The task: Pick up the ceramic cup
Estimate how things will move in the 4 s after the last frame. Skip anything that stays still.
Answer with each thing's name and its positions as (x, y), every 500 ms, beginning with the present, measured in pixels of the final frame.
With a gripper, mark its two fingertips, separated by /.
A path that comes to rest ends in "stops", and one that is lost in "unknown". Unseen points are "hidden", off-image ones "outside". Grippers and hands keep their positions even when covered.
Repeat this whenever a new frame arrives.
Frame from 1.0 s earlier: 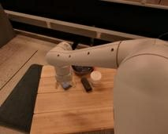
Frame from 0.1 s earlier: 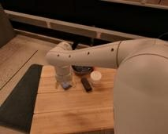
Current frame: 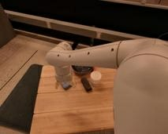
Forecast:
robot's right gripper: (59, 88)/(75, 86) (59, 88)/(75, 86) (59, 88)/(75, 86) (61, 82)/(77, 79) (69, 69)/(85, 65) (80, 71)/(95, 67) (86, 69)/(100, 67) (85, 74)/(98, 73) (87, 78)/(99, 78)

